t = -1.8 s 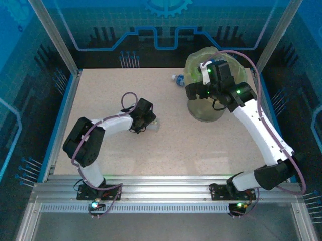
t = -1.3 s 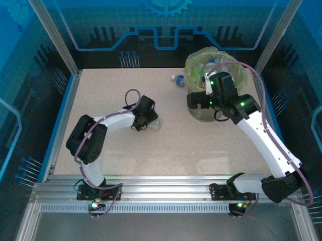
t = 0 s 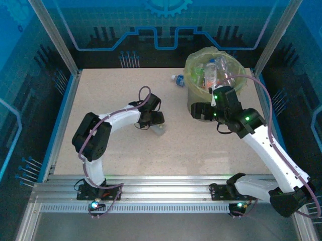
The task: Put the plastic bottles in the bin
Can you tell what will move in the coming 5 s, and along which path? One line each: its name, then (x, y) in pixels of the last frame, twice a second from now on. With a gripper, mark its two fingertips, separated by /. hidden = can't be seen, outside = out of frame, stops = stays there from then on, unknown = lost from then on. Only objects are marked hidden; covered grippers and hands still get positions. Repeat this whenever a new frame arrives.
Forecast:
clear bottle with green and white label: (154, 127) (156, 128) (155, 129) (160, 120) (184, 89) (207, 75) (223, 67) (227, 68) (226, 71) (229, 76) (229, 80)
robot's left gripper: (147, 124)/(160, 121) (147, 126)/(163, 123) (148, 127)/(158, 126) (150, 119)/(160, 119) (176, 82)/(187, 84) (205, 68)/(217, 71) (217, 62)/(228, 66) (221, 64)/(232, 69) (214, 61)/(231, 69) (210, 57)/(228, 65) (191, 39)/(211, 45)
robot's right gripper: (195, 108)/(215, 108) (196, 110)/(215, 110) (197, 110)/(217, 110) (215, 125)/(236, 130) (225, 135)/(243, 145) (223, 135)/(240, 144) (223, 140)/(240, 149) (223, 140)/(240, 149) (222, 140)/(239, 150) (222, 139)/(238, 149) (222, 138)/(239, 148)

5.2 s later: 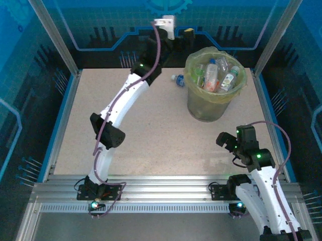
robot's left gripper: (168, 30)/(189, 31) (146, 44)/(162, 35) (156, 64)/(167, 54) (162, 68)/(170, 59) (161, 71)/(168, 62) (161, 72)/(167, 63) (162, 74)/(167, 64) (165, 74)/(170, 64) (170, 75)/(174, 65) (171, 78)/(175, 68) (171, 80)/(175, 71)

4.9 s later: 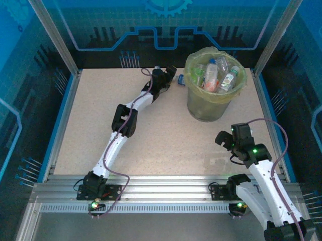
clear bottle with blue label: (185, 81) (185, 81) (185, 81) (185, 81) (185, 81) (185, 81) (185, 81) (185, 81) (186, 82) hidden (190, 88)
robot's left gripper: (171, 79)/(175, 70) (174, 83)/(178, 77) (175, 89)/(179, 84) (178, 81)/(183, 76) (172, 65)/(177, 60) (161, 72)/(166, 64) (168, 74)/(174, 68) (174, 79)/(180, 76) (178, 89)/(184, 86) (177, 93)/(184, 90) (177, 77)/(191, 76)
robot's right gripper: (221, 138)/(238, 148) (223, 137)/(240, 147) (224, 137)/(240, 147) (224, 136)/(241, 147) (224, 137)/(241, 148) (222, 138)/(239, 149) (221, 139)/(237, 149) (222, 138)/(238, 149) (225, 140)/(241, 152) stops

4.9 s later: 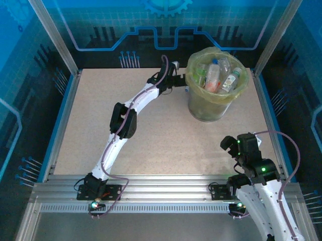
clear bottle with blue label: (190, 88) hidden hidden hidden hidden (193, 85) (193, 85) (193, 85) (193, 85) stops
robot's left gripper: (176, 81)/(189, 80) (177, 82)/(190, 84) (178, 87)/(191, 89) (181, 89)/(191, 89) (181, 89)/(190, 88) (182, 90)/(189, 89) (182, 89)/(186, 88) (177, 92)/(181, 91) (172, 72)/(179, 62) (173, 82)/(179, 71) (179, 81)/(182, 70)

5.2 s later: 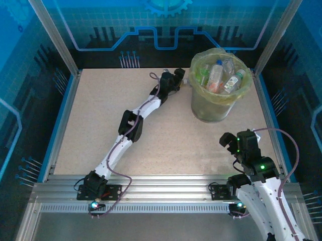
clear bottle with green and white label: (233, 82) (233, 82) (239, 86) (244, 89) (248, 91) stops
bin with yellow-green liner: (218, 85) (218, 85) (223, 88) (228, 91) (230, 93) stops
robot's left gripper: (181, 81)/(184, 72) (192, 87)/(194, 80) (198, 93)/(203, 85) (197, 98)/(204, 90) (186, 100)/(196, 90) (180, 68)/(194, 66) (169, 74)/(180, 71) (180, 80)/(190, 80) (190, 83)/(201, 91) (186, 78)/(197, 87) (182, 81)/(193, 87)

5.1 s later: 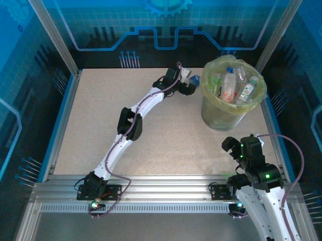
clear bottle with blue label: (193, 82) (193, 81) (194, 81) (195, 81) (195, 81) (194, 81) (194, 81) (189, 83) (180, 94) (176, 96) (180, 79)
robot's left gripper: (182, 82)/(193, 88) (184, 91)/(195, 95) (181, 78)/(196, 77) (182, 83)/(196, 81) (186, 87)/(199, 83) (188, 91)/(200, 88) (189, 91)/(196, 88) (185, 93)/(192, 90) (173, 104)/(181, 101) (169, 109)/(176, 107) (166, 94)/(175, 93)
robot's right gripper: (228, 142)/(243, 154) (229, 142)/(244, 154) (228, 140)/(244, 153) (227, 140)/(242, 152) (226, 139)/(241, 151) (227, 140)/(242, 152) (230, 141)/(245, 152) (230, 141)/(245, 153) (230, 140)/(245, 152) (227, 138)/(242, 149) (234, 134)/(250, 146)

